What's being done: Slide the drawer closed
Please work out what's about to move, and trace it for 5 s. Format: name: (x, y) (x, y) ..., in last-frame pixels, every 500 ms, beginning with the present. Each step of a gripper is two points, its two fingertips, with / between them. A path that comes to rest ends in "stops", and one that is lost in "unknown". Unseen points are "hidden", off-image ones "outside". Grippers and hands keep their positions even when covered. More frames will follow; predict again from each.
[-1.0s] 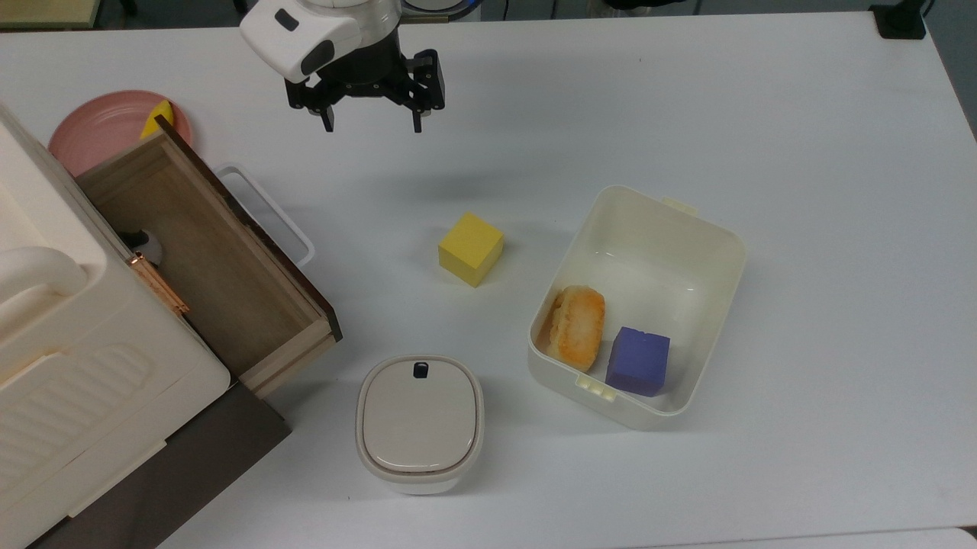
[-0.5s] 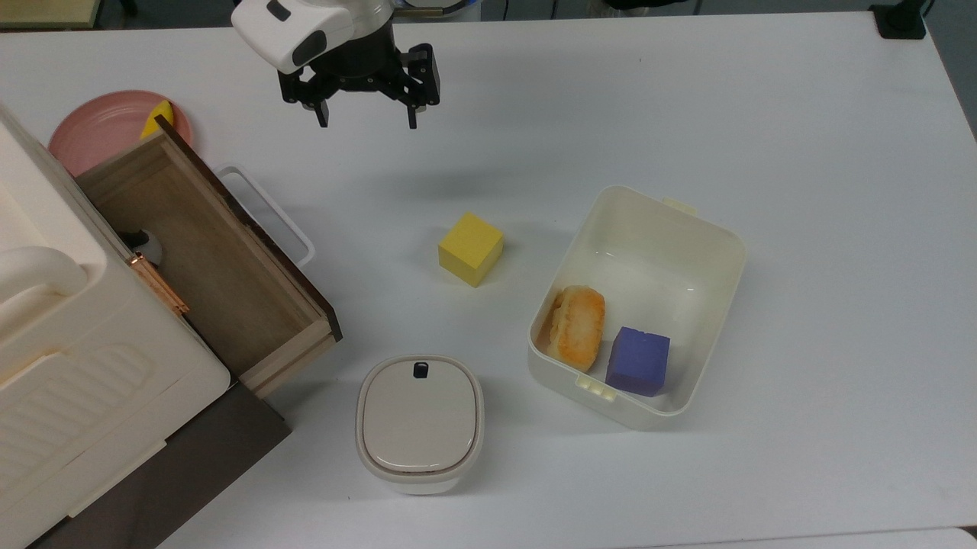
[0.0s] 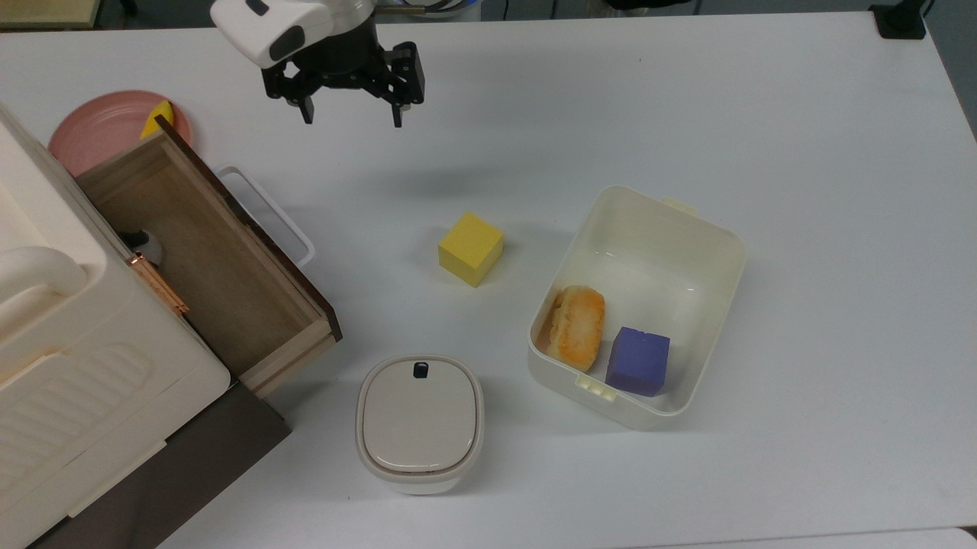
wooden drawer with white handle: (205, 256) (205, 256) (205, 256) (205, 256) (205, 256) (187, 267) (144, 294) (116, 313) stops
gripper: (313, 118)/(395, 120) (283, 109)/(367, 114) (278, 108)/(361, 114) (282, 112)/(359, 118) (337, 146)/(345, 148) (302, 219)/(306, 221) (235, 252)/(239, 254) (204, 276)/(209, 280) (241, 236)/(254, 243) (328, 130)/(393, 137) (328, 125)/(410, 129)

